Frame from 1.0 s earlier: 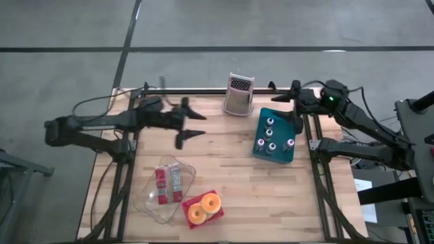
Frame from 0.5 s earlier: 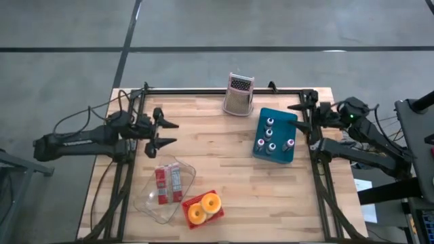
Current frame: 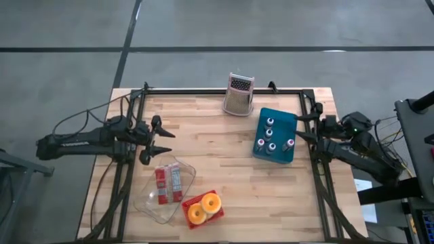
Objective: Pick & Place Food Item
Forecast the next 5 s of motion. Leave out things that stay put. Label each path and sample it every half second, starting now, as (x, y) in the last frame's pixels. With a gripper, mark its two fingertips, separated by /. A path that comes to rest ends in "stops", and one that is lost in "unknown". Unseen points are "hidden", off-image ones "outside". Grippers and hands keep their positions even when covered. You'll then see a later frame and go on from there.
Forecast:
robot's left gripper: (176, 136)/(172, 149) (175, 140)/(171, 153) (176, 142)/(173, 154) (177, 142)/(173, 154) (177, 141)/(174, 153) (172, 141)/(169, 154) stops
robot's right gripper: (292, 131)/(292, 119) (286, 126)/(287, 115) (277, 132)/(278, 122) (277, 147)/(276, 135) (282, 162)/(278, 149) (282, 162)/(278, 150) (280, 158)/(277, 146) (280, 160)/(277, 148) (277, 155)/(275, 143) stops

